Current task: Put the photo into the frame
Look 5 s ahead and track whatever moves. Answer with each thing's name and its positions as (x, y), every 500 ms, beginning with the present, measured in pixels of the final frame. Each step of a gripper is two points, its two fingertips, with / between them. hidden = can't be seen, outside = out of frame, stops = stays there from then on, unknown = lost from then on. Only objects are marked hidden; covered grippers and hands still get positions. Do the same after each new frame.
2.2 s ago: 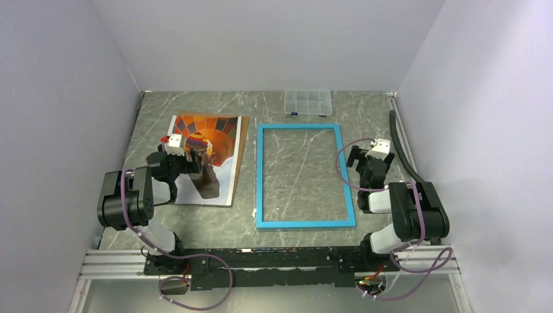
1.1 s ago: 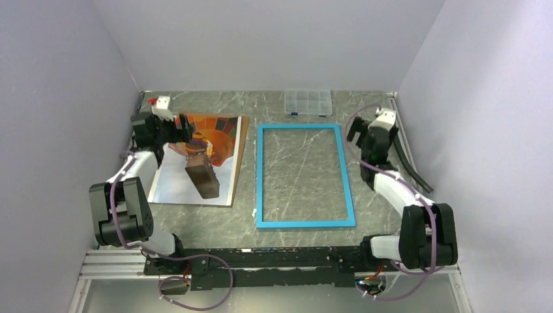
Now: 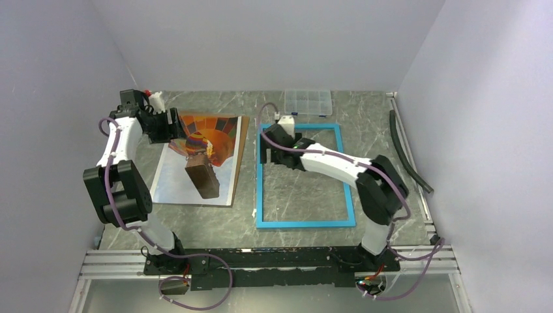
blue wooden picture frame: (302, 174) (302, 173) (302, 173) (300, 171) (278, 161) (256, 152) (261, 152) (267, 152) (274, 152) (283, 152) (293, 152)
robot's left gripper: (171, 141)/(187, 137) (171, 141)/(190, 137) (169, 135)/(188, 131) (172, 140)/(190, 136) (183, 142)/(200, 140) (195, 129)/(212, 130) (220, 126)/(236, 133) (235, 130)/(251, 140) (247, 131)/(263, 142) (263, 130)/(278, 143) (263, 129)/(279, 142)
robot's right gripper: (267, 156)/(291, 155) (252, 166)/(274, 163) (255, 169)/(267, 168) (256, 164)/(260, 164) (226, 132)/(231, 133) (228, 121)/(232, 124) (241, 119)/(243, 123) (249, 113)/(254, 126) (263, 103)/(272, 118) (286, 112)/(298, 124) (297, 117)/(309, 130)

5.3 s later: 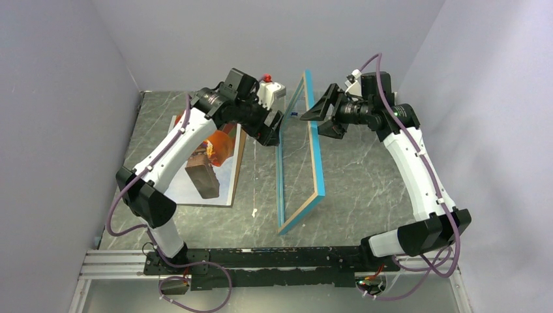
blue wooden picture frame: (300, 152) (309, 157) (307, 168) (301, 188) (301, 188) (301, 188) (293, 184) (293, 177) (299, 173) stops
robot's left gripper: (263, 130)/(279, 143) (239, 153)/(256, 164) (231, 161)/(247, 174) (232, 160)/(247, 174) (233, 161)/(248, 175) (234, 159)/(248, 172) (228, 168)/(242, 181) (231, 168)/(245, 181) (238, 163)/(251, 177) (219, 153)/(235, 164) (164, 145)/(185, 149)
robot's right gripper: (302, 118)/(313, 130) (319, 134)/(330, 141) (336, 161)/(342, 163) (339, 191)/(348, 194) (338, 185)/(355, 193) (337, 184)/(352, 190) (330, 178)/(339, 182) (331, 165)/(339, 169) (334, 158)/(343, 162) (337, 160)/(344, 164) (336, 150)/(352, 160)

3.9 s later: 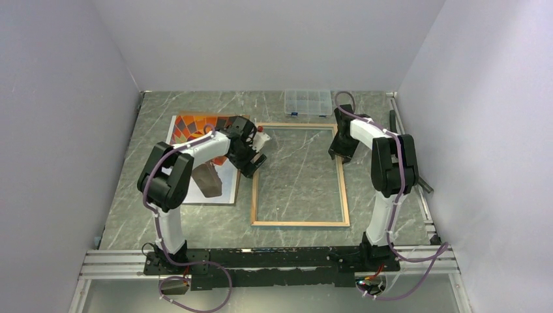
robot's left gripper: (238, 163)/(251, 177) (224, 158)/(240, 169) (170, 144)/(190, 150) (151, 149)/(172, 152) (134, 147)/(157, 147) (142, 153)/(162, 153) (134, 144)/(154, 143) (136, 151)/(156, 151) (143, 153)/(162, 153) (144, 158)/(163, 158) (145, 158)/(163, 159)
robot's right gripper: (334, 159)/(342, 163) (337, 160)/(344, 164) (336, 153)/(351, 163) (249, 150)/(268, 154) (230, 157)/(250, 160) (227, 149)/(247, 154) (226, 151)/(245, 156) (225, 151)/(243, 157) (226, 153)/(243, 161) (227, 155)/(244, 163) (225, 163)/(244, 168)

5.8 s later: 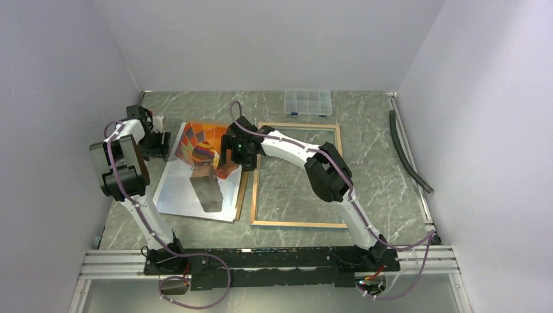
robot's left gripper: (150, 160)/(167, 161) (147, 161)/(164, 161) (140, 155)/(159, 154) (141, 156)/(159, 156) (150, 156)/(167, 156) (146, 153)/(163, 153) (145, 148)/(161, 148) (147, 154)/(159, 155) (149, 154)/(159, 155) stops
robot's right gripper: (219, 167)/(240, 170) (226, 148)/(247, 152) (235, 152)/(256, 157) (232, 153)/(253, 158) (233, 153)/(254, 159) (225, 159)/(245, 165) (234, 141)/(254, 148) (236, 135)/(255, 142) (241, 125)/(260, 131) (234, 124)/(252, 130) (231, 124)/(247, 131)

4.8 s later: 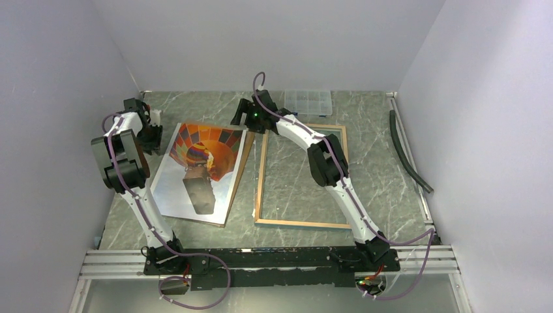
robot's left gripper: (153, 154)/(160, 154) (153, 154)/(160, 155) (153, 154)/(160, 155) (154, 155)/(158, 155) (155, 156)/(160, 156) (157, 154)/(163, 154) (145, 180)/(154, 180) (140, 182)/(148, 182) (151, 183)/(157, 183) stops
robot's right gripper: (232, 124)/(249, 130) (229, 126)/(246, 133) (227, 129)/(244, 136) (230, 154)/(249, 161) (219, 166)/(238, 174) (228, 148)/(246, 159) (222, 168)/(243, 175) (229, 178)/(251, 184) (220, 180)/(242, 187) (217, 180)/(239, 186) (226, 192)/(249, 196)

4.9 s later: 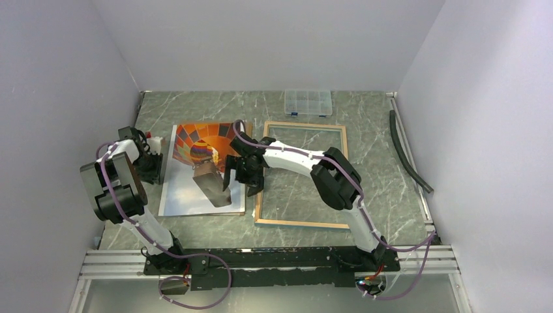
robot's right gripper: (224, 190)/(248, 195) (223, 197)/(247, 200) (219, 195)/(243, 199) (226, 202)/(250, 205) (219, 201)/(242, 205) (215, 198)/(238, 203) (212, 194)/(235, 199) (210, 191)/(232, 195) (221, 198)/(243, 203) (224, 197)/(246, 200) (228, 156)/(248, 162)

